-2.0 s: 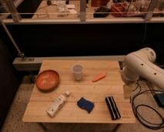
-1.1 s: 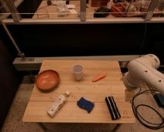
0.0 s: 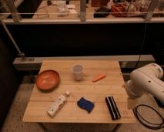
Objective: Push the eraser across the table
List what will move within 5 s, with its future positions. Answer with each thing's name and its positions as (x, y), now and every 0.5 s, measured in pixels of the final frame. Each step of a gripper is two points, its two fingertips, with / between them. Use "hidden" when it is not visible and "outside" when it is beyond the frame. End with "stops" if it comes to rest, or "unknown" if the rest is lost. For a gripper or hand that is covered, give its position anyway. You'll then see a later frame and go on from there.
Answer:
robot's right gripper: (131, 108)/(125, 88) (133, 111)/(126, 90) (135, 114)/(127, 93) (136, 118)/(128, 96) (135, 120)/(128, 102) (132, 117)/(129, 110) (131, 116)/(129, 112) (130, 116)/(129, 113) (129, 116)/(128, 113) (128, 116)/(126, 113) (126, 116)/(125, 113)

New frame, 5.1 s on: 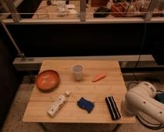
robot's right gripper: (126, 116)/(124, 113) (125, 116)/(123, 113) (124, 116)/(122, 112) (123, 115)/(121, 112) (121, 115)/(120, 112) (120, 114)/(119, 111) (119, 114)/(117, 111) (117, 113)/(116, 110) (115, 113)/(114, 110) (113, 112)/(112, 109) (112, 110)/(110, 107)

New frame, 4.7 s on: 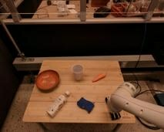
robot's right gripper: (112, 111)/(111, 108) (111, 110)/(110, 107) (110, 108)/(109, 105) (109, 107)/(108, 104) (108, 106)/(107, 104) (108, 106)/(106, 103) (107, 106)/(106, 103) (107, 105)/(105, 102) (107, 105)/(105, 103) (111, 102)/(110, 101) (113, 100)/(112, 99)

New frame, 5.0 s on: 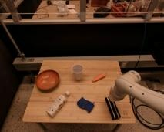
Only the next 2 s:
robot's right gripper: (113, 100)/(112, 99) (117, 101)/(117, 100) (122, 105)/(121, 104) (121, 108)/(121, 107) (118, 108)/(118, 107)

